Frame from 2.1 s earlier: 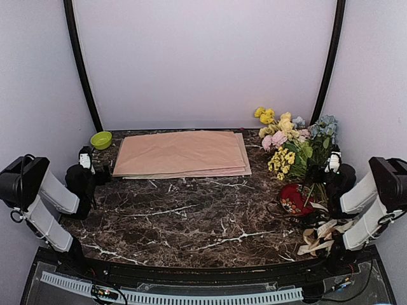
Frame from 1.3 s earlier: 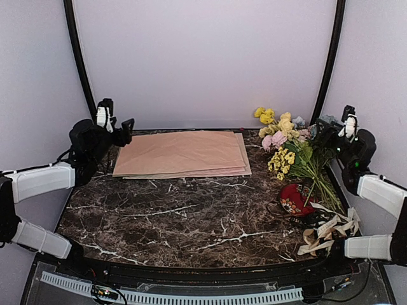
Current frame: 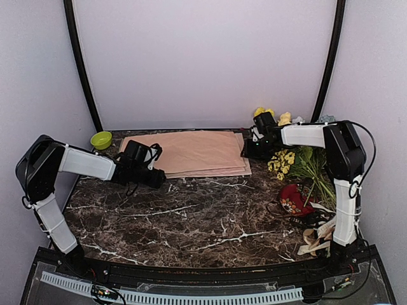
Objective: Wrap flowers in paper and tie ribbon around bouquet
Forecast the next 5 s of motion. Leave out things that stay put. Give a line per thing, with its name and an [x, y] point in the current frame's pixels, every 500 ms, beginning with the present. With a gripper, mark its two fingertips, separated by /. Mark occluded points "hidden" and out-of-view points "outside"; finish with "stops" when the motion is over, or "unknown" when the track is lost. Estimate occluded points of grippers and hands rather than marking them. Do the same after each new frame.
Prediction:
robot's left gripper: [152, 174]/[166, 179] [175, 160]/[187, 173] [190, 159]/[196, 171] [189, 162]/[193, 173] [190, 159]/[195, 170] [191, 159]/[195, 170] [191, 160]/[196, 171] [193, 157]/[198, 168] [197, 153]/[202, 166] [204, 147]/[208, 159] [212, 145]/[216, 154]
robot's right gripper: [241, 155]/[250, 157] [240, 155]/[251, 157] [240, 160]/[251, 162] [241, 160]/[251, 162] [240, 157]/[248, 160] [238, 158]/[245, 161] [239, 157]/[241, 158] [239, 154]/[239, 154] [237, 146]/[237, 147] stops

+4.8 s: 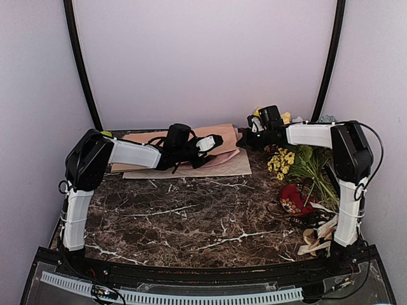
robot's left gripper: [211, 146]/[215, 157] [214, 146]/[218, 157] [217, 146]/[220, 154] [218, 145]/[222, 154] [221, 141]/[225, 151] [222, 139]/[226, 150] [226, 142]/[230, 153] [227, 140]/[231, 150] [228, 142]/[231, 151] [229, 146]/[231, 152] [229, 145]/[231, 152]

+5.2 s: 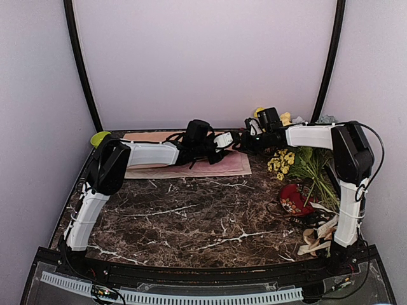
peach wrapping paper sheet: [177, 146] [177, 146] [176, 146] [175, 147] [173, 147] [178, 122] [185, 113] [183, 171] [180, 200] [177, 210] [179, 211]
robot's left gripper: [228, 145]/[231, 153] [228, 145]/[232, 155] [227, 144]/[231, 155] [225, 143]/[230, 153] [219, 151]/[221, 156] [213, 119]/[213, 119] [155, 20]/[156, 20] [156, 118]/[156, 118] [163, 143]/[163, 143] [163, 157]/[163, 156] [162, 161]/[162, 161]
robot's right gripper: [232, 148]/[238, 150] [231, 148]/[237, 150] [231, 148]/[239, 151] [236, 150]/[244, 153] [237, 153]/[245, 156] [256, 135]/[264, 138] [268, 110]/[277, 108] [265, 122]/[274, 122] [239, 164]/[246, 165] [223, 180]/[230, 182] [209, 178]/[216, 181]

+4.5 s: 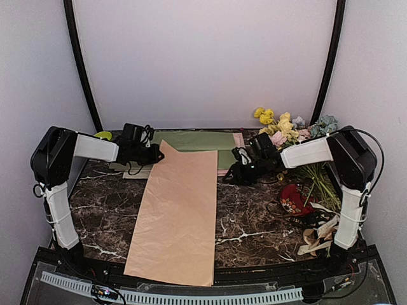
peach wrapping paper sheet: [177, 210] [179, 211] [180, 212] [197, 197] [218, 178] [218, 169] [219, 162] stops
robot's left gripper: [163, 157]/[163, 156] [162, 161]/[162, 161] [162, 164]/[162, 164] [166, 147]/[178, 150] [202, 154]/[215, 173] [213, 167]/[228, 186] [213, 165]/[228, 181] [216, 161]/[232, 176] [216, 164]/[231, 178] [214, 165]/[229, 179] [214, 166]/[229, 181]
robot's right gripper: [223, 180]/[230, 182] [209, 178]/[216, 181] [200, 174]/[202, 175] [222, 149]/[223, 149] [239, 128]/[240, 129] [235, 118]/[236, 118] stops

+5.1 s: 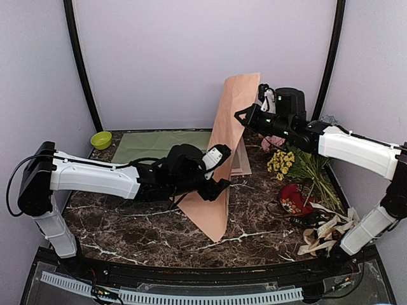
peach wrapping paper sheet: [219, 160] [220, 159] [223, 162] [221, 174] [203, 181] [183, 169] [179, 161] [194, 178] [203, 192] [194, 192] [184, 190]
robot's left gripper: [214, 169]/[229, 183] [213, 166]/[227, 179] [218, 173]/[222, 176] [203, 142]/[203, 142] [198, 155]/[198, 155] [173, 131]/[173, 131] [205, 152]/[205, 152] [216, 163]/[216, 164] [214, 172]/[214, 173] [180, 166]/[180, 166] [176, 159]/[177, 159]
robot's right gripper: [235, 115]/[236, 115] [235, 114]/[236, 115] [235, 115]/[236, 115] [248, 135]/[257, 141] [229, 145]/[240, 148] [226, 145]/[238, 149] [203, 170]/[214, 175] [205, 169]/[214, 175] [232, 156]/[241, 164] [233, 160]/[246, 164] [215, 174]/[226, 179]

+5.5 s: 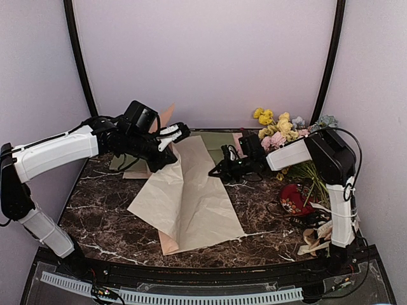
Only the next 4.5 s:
peach wrapping paper sheet: [185, 190] [189, 183] [192, 178] [190, 179] [193, 184] [196, 190] stops
robot's left gripper: [176, 160]/[176, 161] [149, 141]/[149, 141] [145, 150]/[145, 151] [142, 157]/[142, 157] [131, 151]/[146, 163] [148, 174]/[162, 185] [139, 198]/[154, 207] [132, 191]/[148, 197] [142, 168]/[160, 177] [152, 145]/[173, 154]
robot's right gripper: [210, 174]/[211, 175] [235, 154]/[235, 155] [253, 187]/[254, 187] [248, 202]/[248, 203] [255, 197]/[264, 200] [242, 171]/[256, 171] [242, 191]/[254, 189] [240, 200]/[252, 198] [262, 154]/[273, 155] [300, 156]/[311, 156]

